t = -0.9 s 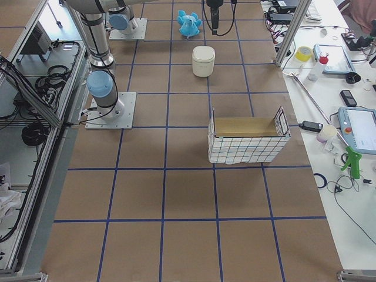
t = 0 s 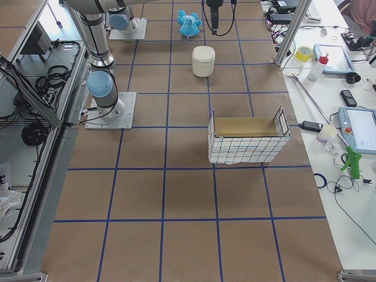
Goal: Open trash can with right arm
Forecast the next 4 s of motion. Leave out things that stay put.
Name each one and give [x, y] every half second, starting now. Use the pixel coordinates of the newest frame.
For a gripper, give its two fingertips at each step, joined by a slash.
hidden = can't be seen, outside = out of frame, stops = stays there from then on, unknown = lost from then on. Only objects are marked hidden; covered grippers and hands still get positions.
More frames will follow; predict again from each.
cream trash can lid: [204, 52] [204, 52] [204, 52] [204, 52] [204, 52] [204, 52] [204, 48] [204, 43] [204, 42]
black robot gripper: [214, 35]/[214, 33] [213, 35]/[213, 34] [212, 36]/[212, 35] [211, 38]/[211, 37] [207, 47]/[207, 46] [202, 57]/[202, 56] [205, 51]/[205, 50] [208, 44]/[208, 43] [211, 37]/[211, 36]

